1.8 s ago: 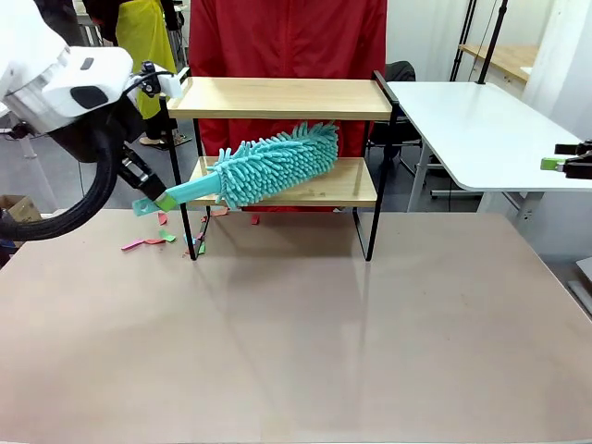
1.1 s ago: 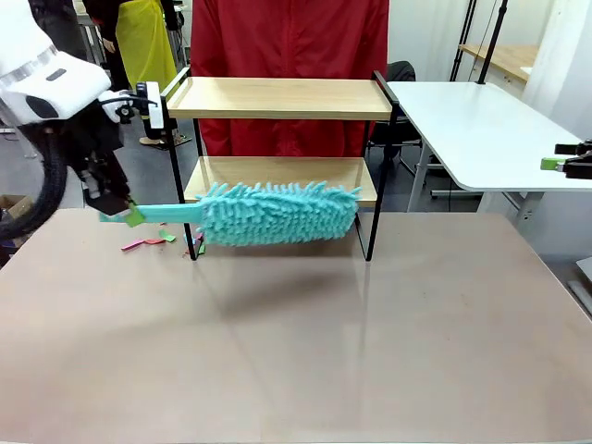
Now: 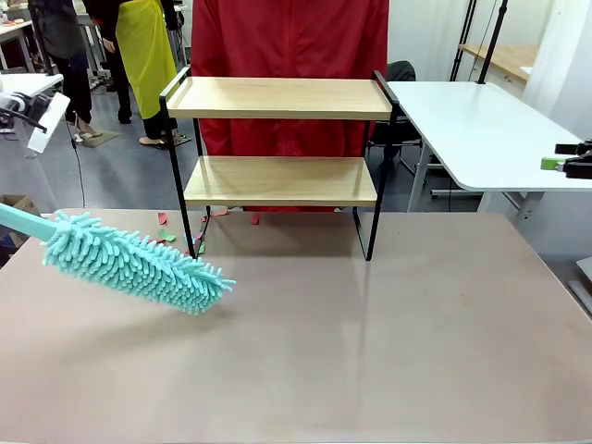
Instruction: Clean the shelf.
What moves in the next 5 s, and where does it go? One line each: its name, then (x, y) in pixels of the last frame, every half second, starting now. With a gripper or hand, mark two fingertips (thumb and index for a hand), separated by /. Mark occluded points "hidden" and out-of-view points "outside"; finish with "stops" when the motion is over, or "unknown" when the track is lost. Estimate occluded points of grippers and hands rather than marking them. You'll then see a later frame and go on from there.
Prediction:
turquoise microfiber duster: (111, 256) (110, 257) (109, 257) (116, 254) (162, 244) (227, 241) (270, 242) (298, 239) (291, 241) stops
robot's left gripper: outside outside outside outside (30, 213)/(33, 207) (100, 229)/(102, 223) (146, 242)/(148, 236) (176, 248)/(178, 242) stops
robot's right gripper: (557, 151)/(545, 163) (557, 151)/(545, 163) (557, 151)/(545, 163) (557, 150)/(544, 163) (509, 137)/(502, 152) (471, 141)/(476, 154) (445, 143)/(462, 148) (438, 145)/(452, 151) (433, 149)/(448, 159) (407, 177)/(421, 201) (381, 195)/(393, 219)

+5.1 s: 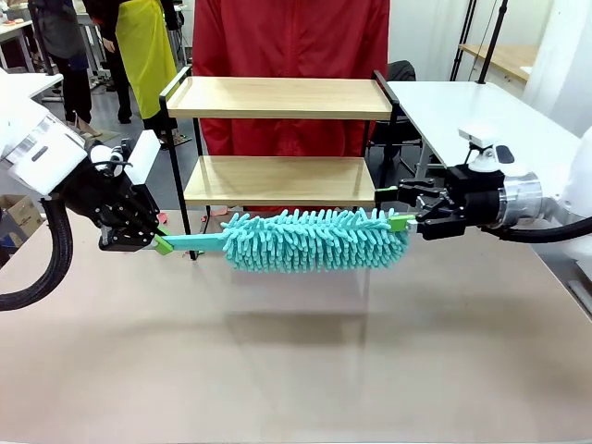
turquoise microfiber duster: (291, 241) (290, 242) (291, 242) (291, 242) (291, 241) (291, 241) (290, 241) (290, 242) (298, 227) (334, 148) (371, 70)
robot's left gripper: (172, 249)/(174, 244) (172, 249)/(174, 244) (172, 249)/(174, 244) (172, 249)/(174, 244) (172, 249)/(174, 243) (171, 249)/(173, 243) (161, 258)/(173, 226) (151, 239)/(163, 204) (75, 206)/(92, 166) (51, 210)/(68, 170) (53, 210)/(71, 170)
robot's right gripper: (376, 199)/(388, 223) (361, 219)/(373, 244) (359, 231)/(371, 255) (353, 241)/(357, 250) (354, 247)/(354, 248) (353, 246)/(355, 250) (354, 246)/(356, 250) (354, 246)/(356, 250) (354, 246)/(356, 250) (355, 244)/(357, 249) (409, 126)/(411, 130)

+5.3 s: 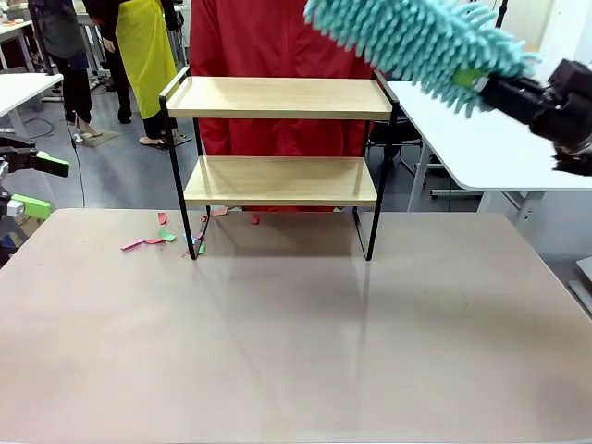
turquoise microfiber duster: (393, 23) (471, 20) (550, 18) (554, 53) (529, 115) (523, 146) (523, 151) stops
human hand: outside outside outside outside outside outside outside (441, 175)/(422, 196) (473, 130)/(453, 154) (479, 121)/(460, 143) (476, 122)/(459, 143)
robot's right gripper: (457, 66)/(458, 69) (557, 52)/(554, 53) outside outside (560, 148)/(553, 148) (555, 175)/(548, 175) (555, 175)/(548, 175) (555, 175)/(548, 175) (555, 175)/(548, 175) (559, 175)/(545, 176) (566, 175)/(541, 176)

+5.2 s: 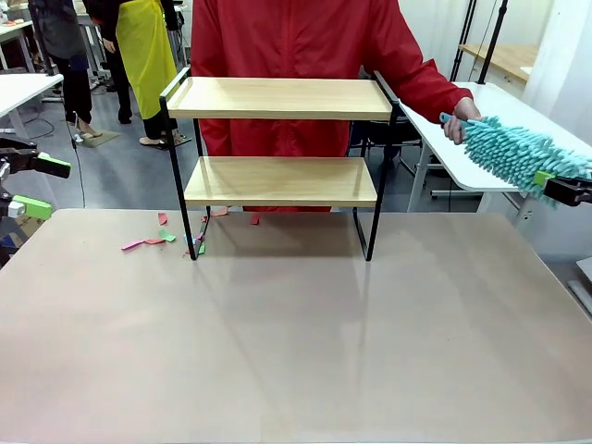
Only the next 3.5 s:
turquoise microfiber duster: (520, 154) (519, 154) (518, 154) (525, 150) (504, 157) (388, 196) hidden hidden
human hand: (475, 123)/(459, 142) (475, 122)/(458, 142) (475, 121)/(458, 142) (480, 117)/(462, 139) (457, 129)/(444, 148) (383, 166)/(373, 173) outside outside
robot's right gripper: (574, 174)/(539, 177) outside/(573, 123) outside outside stops

